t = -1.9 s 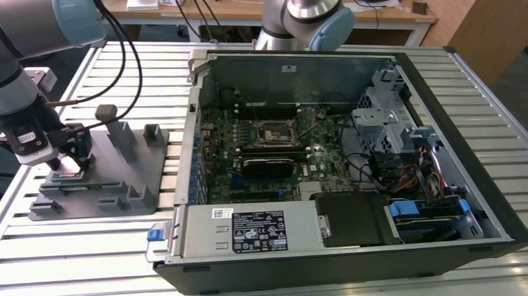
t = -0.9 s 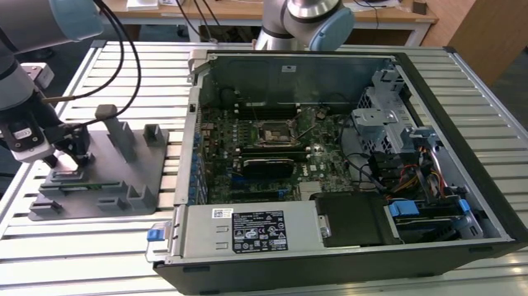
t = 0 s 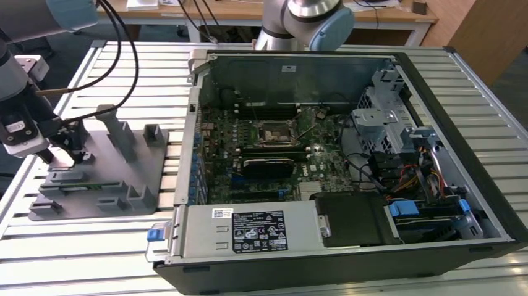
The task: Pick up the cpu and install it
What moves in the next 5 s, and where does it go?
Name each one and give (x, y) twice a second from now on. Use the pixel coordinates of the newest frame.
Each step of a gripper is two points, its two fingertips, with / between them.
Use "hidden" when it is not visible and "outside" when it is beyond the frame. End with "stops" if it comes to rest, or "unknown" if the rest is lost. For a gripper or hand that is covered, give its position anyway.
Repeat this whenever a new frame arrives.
square silver CPU: (62, 159) (60, 157) (59, 156) (58, 154) (56, 152) (54, 151) (52, 148) (49, 145) (45, 140) (42, 136) (38, 132)
gripper: (81, 166)/(56, 167) (80, 165)/(56, 166) (79, 163)/(54, 165) (78, 162)/(53, 163) (77, 161)/(52, 162) (75, 159)/(50, 160) (73, 156)/(47, 157) (70, 152)/(44, 154) (68, 149)/(42, 150) (66, 146)/(39, 147) (62, 142)/(35, 143)

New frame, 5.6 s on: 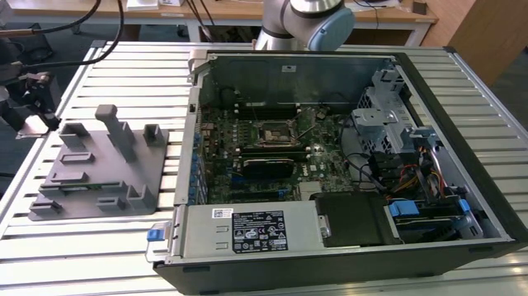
square silver CPU: (34, 127) (29, 119) (24, 112) (19, 105) (14, 98) (10, 92) (6, 86) (3, 81) (1, 78) (6, 78) (12, 78)
gripper: (58, 135)/(30, 136) (54, 128)/(25, 129) (50, 122)/(21, 122) (46, 115)/(16, 115) (41, 107)/(11, 108) (37, 100)/(5, 100) (33, 95)/(2, 95) (29, 89)/outside (29, 89)/outside (34, 89)/(2, 89) (40, 88)/(7, 89)

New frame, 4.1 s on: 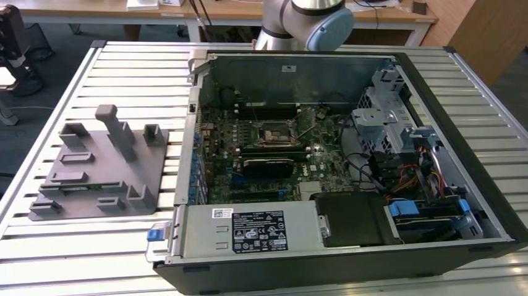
square silver CPU: (1, 77) (7, 78) (14, 78) (20, 79) (26, 79) (34, 79) (41, 79) (46, 79) (49, 79) (55, 79) (65, 79)
gripper: (30, 89)/outside (35, 89)/(3, 89) (41, 88)/(9, 89) (48, 88)/(16, 89) (55, 88)/(23, 89) (62, 88)/(30, 89) (68, 88)/(37, 89) (73, 88)/(41, 89) (76, 88)/(44, 89) (82, 88)/(51, 89) (90, 88)/(59, 89)

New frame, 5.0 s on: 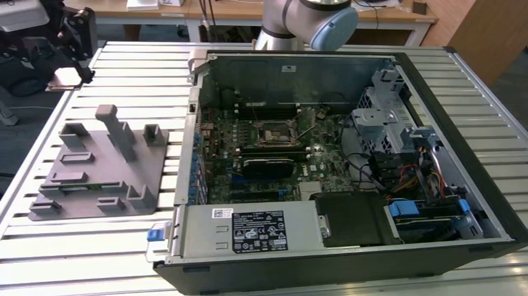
square silver CPU: (65, 79) (72, 79) (78, 79) (85, 79) (92, 78) (102, 78) (113, 78) (123, 78) (132, 78) (140, 77) (148, 77)
gripper: (90, 88)/(59, 89) (97, 88)/(66, 88) (102, 88)/(71, 88) (108, 88)/(78, 88) (115, 88)/(85, 88) (124, 87)/(94, 88) (135, 87)/(105, 88) (144, 87)/(115, 88) (152, 87)/(123, 87) (160, 87)/(130, 87) (168, 86)/(138, 87)

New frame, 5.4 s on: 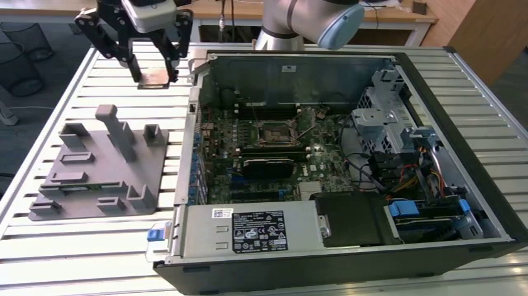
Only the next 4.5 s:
square silver CPU: (153, 77) (161, 77) (168, 77) (175, 77) (182, 77) (186, 77) (192, 77) (197, 77) (203, 77) (209, 77)
gripper: (173, 86)/(144, 87) (180, 86)/(151, 87) (187, 86)/(158, 86) (193, 85)/(165, 86) (199, 85)/(171, 86) (204, 85)/(175, 86) (208, 85)/(180, 86) (213, 85)/(185, 86) (219, 85)/(191, 86) (224, 85)/(196, 86)

